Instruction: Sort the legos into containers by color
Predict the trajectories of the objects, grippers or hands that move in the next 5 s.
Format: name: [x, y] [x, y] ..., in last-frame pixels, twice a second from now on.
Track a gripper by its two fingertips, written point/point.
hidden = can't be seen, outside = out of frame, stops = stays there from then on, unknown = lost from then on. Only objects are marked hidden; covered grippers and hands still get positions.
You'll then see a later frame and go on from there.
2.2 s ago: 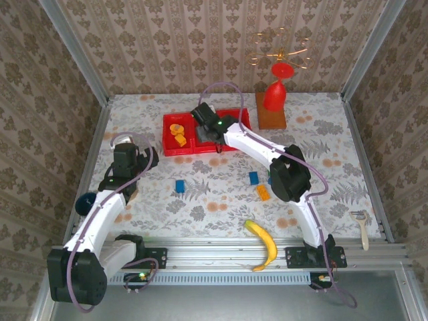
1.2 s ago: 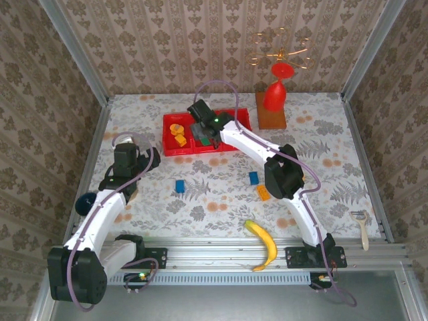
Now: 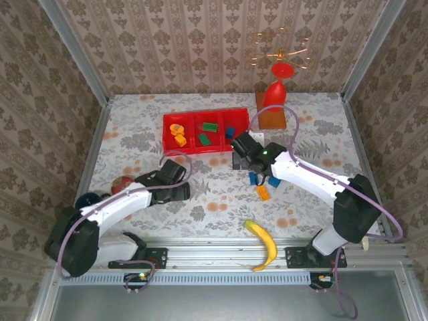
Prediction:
robot's left gripper: [167, 192]/[184, 191] [173, 188]/[187, 188] [174, 185]/[183, 185] [178, 183]/[186, 183] [201, 149]/[208, 150] [229, 127]/[236, 128] [237, 122]/[245, 125] [234, 122]/[248, 127] [222, 124]/[244, 133] [195, 142]/[218, 147] [164, 156]/[188, 155]
robot's right gripper: [241, 159]/[267, 159] [248, 159]/[274, 160] [251, 158]/[277, 160] [255, 154]/[281, 157] [273, 156]/[300, 162] [284, 158]/[310, 166] [286, 158]/[312, 167] [287, 160]/[313, 170] [288, 165]/[312, 175] [293, 172]/[315, 184] [291, 173]/[312, 184]

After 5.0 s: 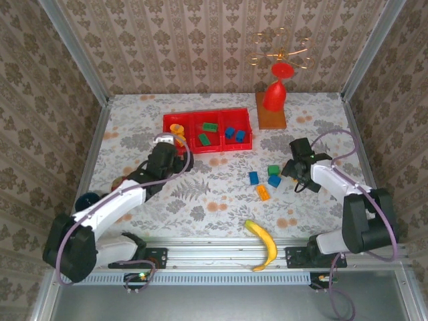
small orange lego: [296, 178] [296, 178] [296, 177] [296, 176] hidden hidden hidden hidden hidden hidden [173, 143]
robot's left gripper: [163, 156]/[187, 155] [149, 161]/[173, 157] [148, 164]/[172, 159] [145, 164]/[169, 159] [144, 166]/[168, 160] [143, 165]/[167, 160] [142, 170]/[165, 162] stops
robot's right gripper: [291, 173]/[312, 184] [293, 172]/[310, 180] [294, 176]/[308, 183] [292, 174]/[303, 179] [295, 174]/[304, 178] [290, 169]/[299, 173] [243, 149]/[252, 150] [197, 133]/[207, 131] [182, 132]/[190, 130] [175, 133]/[183, 131] [173, 132]/[186, 127]

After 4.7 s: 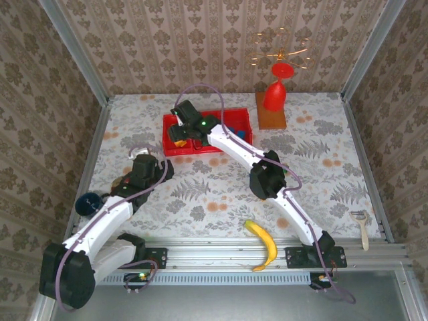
robot's right gripper: [173, 134]/[184, 130] [176, 132]/[189, 127] [199, 133]/[216, 128] [237, 153]/[257, 152] [249, 169]/[265, 168] [249, 179]/[261, 178] [251, 180]/[258, 180] [251, 180]/[258, 180] [246, 172]/[253, 172] [239, 143]/[245, 142] [233, 132]/[239, 131]

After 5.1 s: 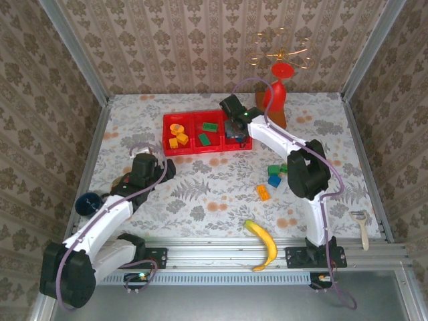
robot's right gripper: [235, 130]/[241, 130] [234, 132]/[242, 131] [232, 133]/[244, 132] [244, 145]/[260, 145] [261, 160]/[282, 162] [262, 168]/[282, 169] [262, 171]/[281, 172] [261, 170]/[276, 171] [261, 169]/[275, 170] [261, 167]/[270, 168] [252, 164]/[262, 165]

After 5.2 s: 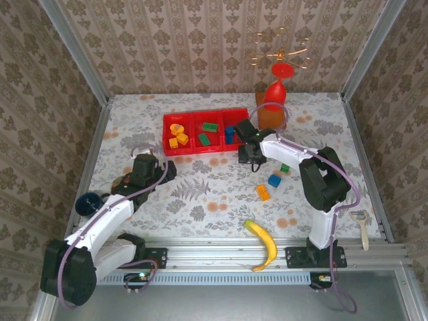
robot's left gripper: [147, 173]/[169, 166] [147, 174]/[169, 166] [147, 174]/[169, 166] [147, 174]/[169, 166] [149, 173]/[171, 166] [180, 166]/[202, 167] [224, 165]/[243, 178] [254, 179]/[265, 199] [259, 182]/[267, 201] [261, 185]/[267, 199] [259, 186]/[265, 199]
robot's right gripper: [245, 159]/[254, 159] [222, 140]/[232, 140] [208, 130]/[217, 128] [206, 128]/[218, 125] [210, 131]/[224, 127] [233, 142]/[254, 139] [280, 152]/[305, 160] [301, 161]/[324, 173] stops

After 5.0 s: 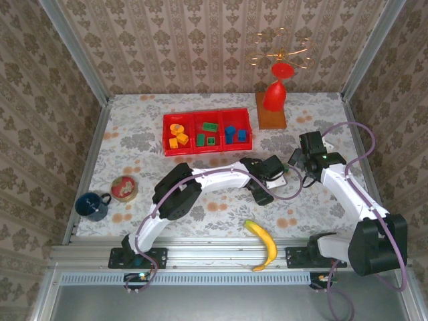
robot's left gripper: [259, 186]/[265, 199] [246, 179]/[253, 191] [223, 160]/[234, 169] [187, 142]/[201, 147] [169, 135]/[183, 138] [173, 131]/[185, 135] [172, 126]/[189, 132] [166, 125]/[187, 131] [155, 136]/[179, 140] [162, 140]/[183, 150] [162, 137]/[182, 148]
robot's right gripper: [299, 160]/[321, 173] [297, 160]/[319, 173] [293, 160]/[316, 172] [283, 162]/[306, 172] [281, 162]/[304, 170] [281, 162]/[304, 170] [281, 162]/[304, 171] [277, 165]/[301, 172] stops

